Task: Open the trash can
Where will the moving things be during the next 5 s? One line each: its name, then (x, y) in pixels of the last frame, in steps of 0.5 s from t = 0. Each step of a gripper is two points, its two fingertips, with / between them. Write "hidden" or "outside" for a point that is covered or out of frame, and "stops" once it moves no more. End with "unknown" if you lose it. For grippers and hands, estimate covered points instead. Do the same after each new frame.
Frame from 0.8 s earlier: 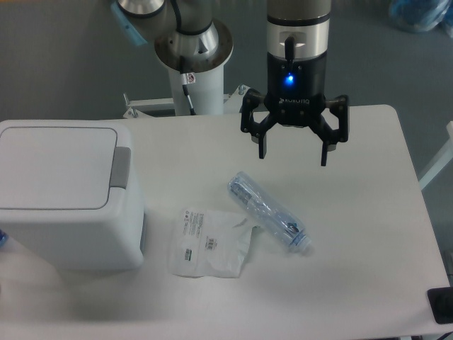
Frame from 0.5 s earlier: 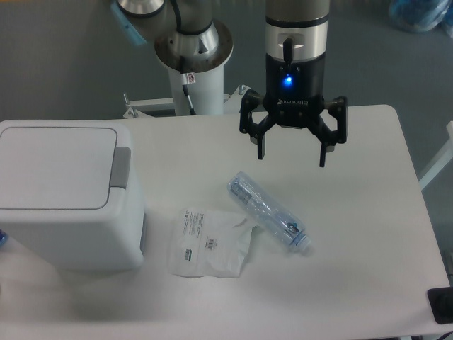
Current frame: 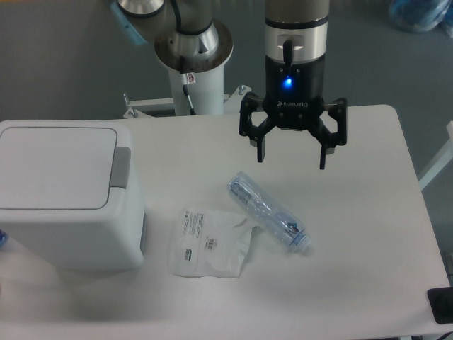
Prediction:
white trash can lid: (56, 168) (56, 168) (56, 168) (56, 168) (56, 168) (56, 168) (56, 168) (56, 168) (30, 160) (4, 152) (4, 152)
gripper: (323, 165)/(266, 159) (290, 190)/(231, 190) (224, 199)/(169, 199) (196, 177)/(143, 173) (191, 176)/(138, 172) (185, 179)/(132, 174) (182, 180)/(130, 175) (181, 181)/(130, 175) (181, 180)/(130, 175) (184, 177)/(127, 170) (249, 192)/(190, 191)

